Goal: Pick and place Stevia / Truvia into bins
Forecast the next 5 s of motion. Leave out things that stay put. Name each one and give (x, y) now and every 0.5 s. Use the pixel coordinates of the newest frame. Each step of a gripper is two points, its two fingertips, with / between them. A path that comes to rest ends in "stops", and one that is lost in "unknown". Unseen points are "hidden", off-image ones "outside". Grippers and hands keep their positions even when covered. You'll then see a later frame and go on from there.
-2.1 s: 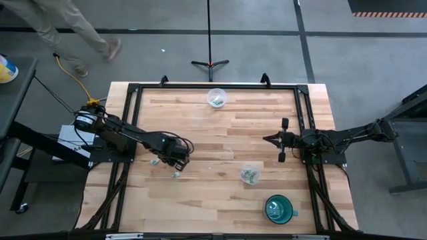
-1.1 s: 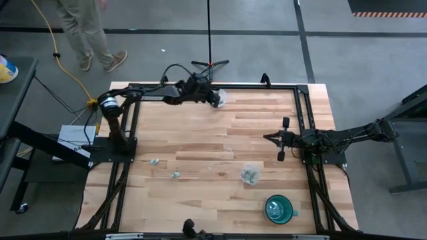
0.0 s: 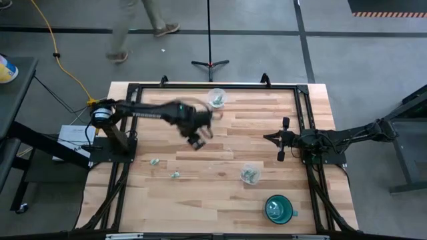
green and white sweetener packet: (175, 175) hidden hidden hidden hidden hidden hidden hidden (217, 100) stops
robot's left gripper: (189, 132)/(194, 139) (167, 150)/(171, 157) (174, 166)/(177, 172) (174, 172)/(177, 177) (174, 174)/(175, 177) (209, 136)/(209, 136) (217, 100)/(217, 100) (209, 102)/(214, 110) (168, 143)/(172, 151) (155, 158)/(158, 165) (152, 163)/(154, 167)

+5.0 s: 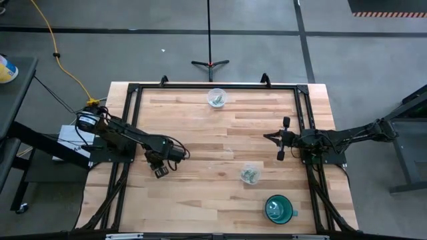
robot's left gripper: (152, 163)/(154, 167) (169, 154)/(169, 154) (207, 107)/(207, 108) (215, 97)/(215, 98) (218, 97)/(220, 101) (202, 134)/(203, 135) (175, 131)/(175, 132) (172, 134)/(172, 135) (171, 144)/(171, 145) (171, 140)/(171, 147) (172, 138)/(170, 149)
robot's right gripper: (263, 136)/(263, 136) (263, 136)/(263, 136) (263, 136)/(263, 136) (263, 136)/(263, 136) (263, 136)/(263, 136) (263, 136)/(263, 136) (263, 135)/(263, 135) (265, 145)/(265, 145) (264, 139)/(264, 139) stops

